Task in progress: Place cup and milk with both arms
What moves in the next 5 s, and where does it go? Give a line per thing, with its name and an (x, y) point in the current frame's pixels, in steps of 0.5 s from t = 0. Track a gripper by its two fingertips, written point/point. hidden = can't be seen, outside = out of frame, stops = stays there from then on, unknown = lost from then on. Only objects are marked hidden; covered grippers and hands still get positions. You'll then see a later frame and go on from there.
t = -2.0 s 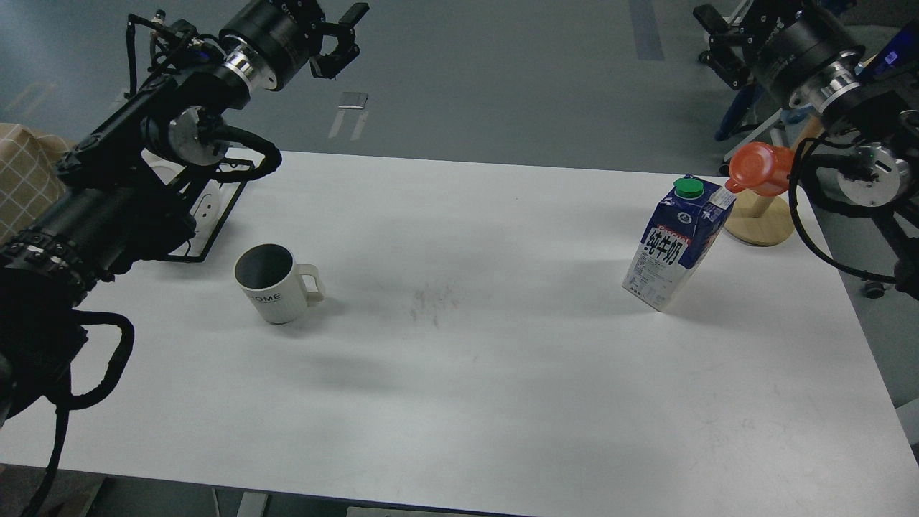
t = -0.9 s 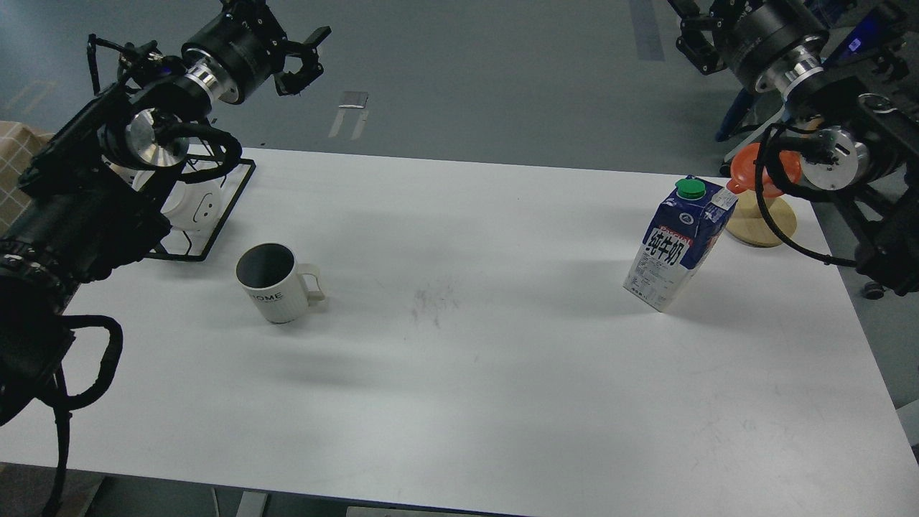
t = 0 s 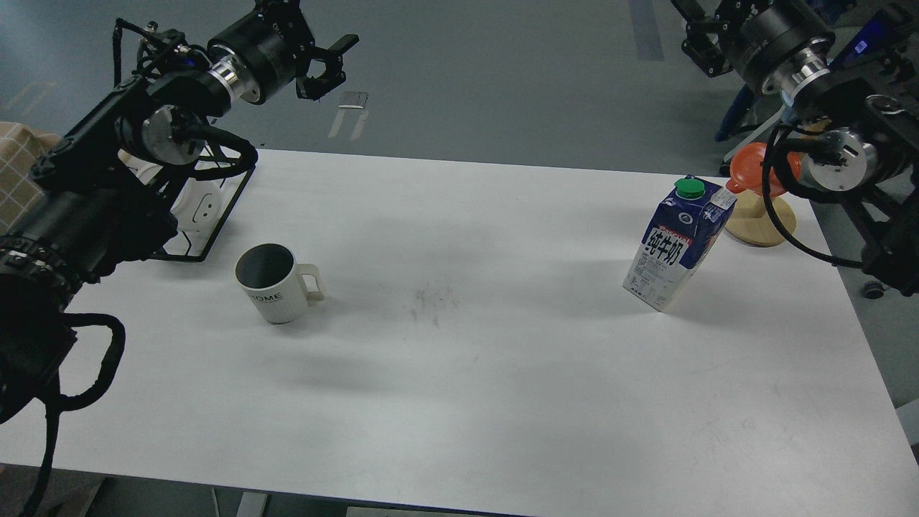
robot's left gripper: outside/(350, 35) outside/(356, 37) outside/(366, 35) outside/(376, 48) (325, 79)/(296, 116) (277, 171)/(225, 167) (251, 237)/(197, 224) (274, 246)/(222, 237) (271, 253)/(219, 247) (274, 270)/(228, 264) (245, 262)/(245, 262)
robot's right gripper: outside outside outside outside/(788, 19) outside/(744, 27) outside/(722, 43) outside/(728, 49) outside/(736, 48) outside/(741, 51) outside/(745, 51) (754, 6)/(743, 57)

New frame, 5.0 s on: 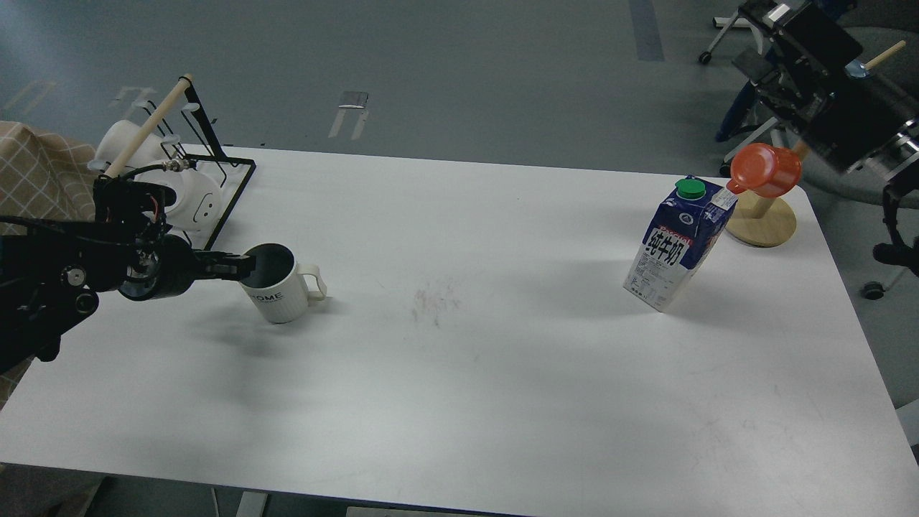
white HOME mug: (277, 283) (313, 253) (405, 220) (453, 246) (484, 279) (500, 298) stops
robot's left gripper: (246, 263)/(246, 263) (271, 245)/(271, 245) (368, 195)/(368, 195) (465, 240)/(465, 240) (469, 257)/(469, 257) (482, 268)/(482, 268) (484, 278)/(471, 268) (497, 280)/(455, 252) (456, 63)/(403, 75) outside/(386, 51) outside/(385, 64)
robot's right gripper: (754, 6)/(744, 57) (755, 2)/(743, 54) outside/(754, 15) outside/(746, 4) outside/(748, 1) outside/(743, 5) outside/(738, 9) outside/(736, 13) outside/(760, 6) (863, 1)/(894, 18) (904, 145)/outside

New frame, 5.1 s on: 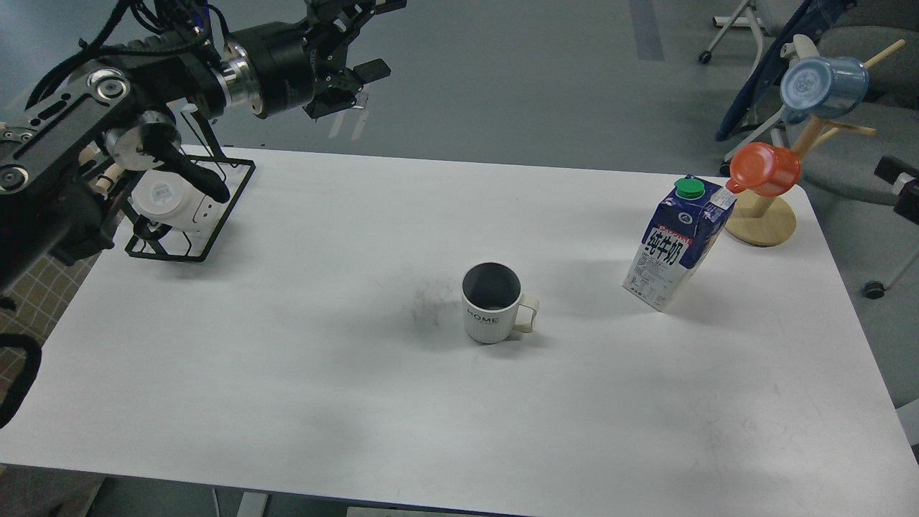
blue and white milk carton: (676, 244) (676, 244) (676, 244) (676, 244) (676, 241) (650, 223) (602, 206) (564, 222) (553, 232) (549, 238) (549, 250)
robot's left gripper: (400, 0)/(386, 64) (401, 2)/(388, 66) (401, 4)/(388, 68) (401, 7)/(388, 70) (400, 10)/(387, 73) (400, 15)/(386, 78) (400, 15)/(387, 77) (400, 24)/(387, 85) (400, 30)/(387, 91) stops
robot's right gripper: (885, 174)/outside (764, 262)/(816, 222) (722, 254)/(772, 221) (693, 246)/(739, 219) (693, 233)/(716, 220) (679, 204)/(690, 197) (616, 202)/(626, 193) (580, 215)/(590, 205) (567, 226)/(578, 217) (557, 237)/(576, 219) (559, 243)/(582, 222)

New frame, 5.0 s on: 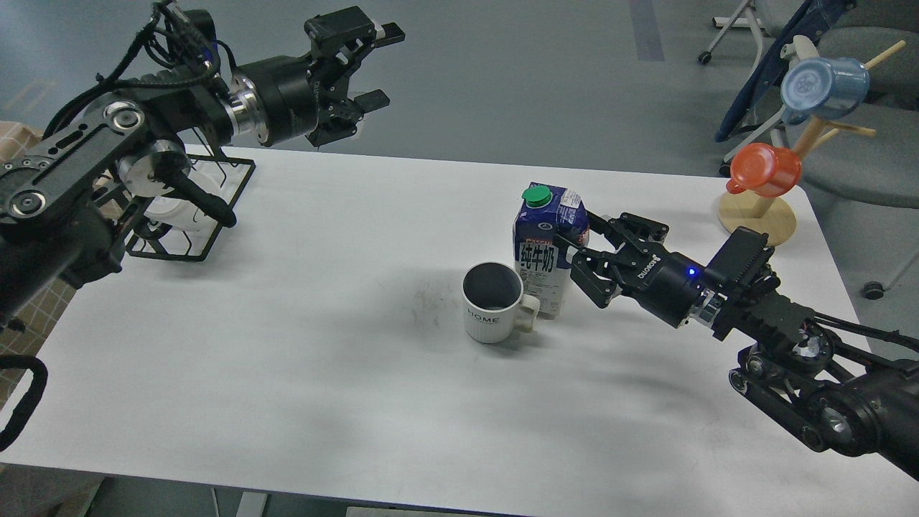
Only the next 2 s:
robot's left gripper: (398, 34)/(385, 94) (399, 35)/(386, 95) (400, 36)/(387, 96) (397, 22)/(385, 87) outside/(359, 18)
robot's right gripper: (559, 243)/(582, 222) (566, 247)/(592, 222) (612, 257)/(642, 225) (795, 40)/(830, 36) outside

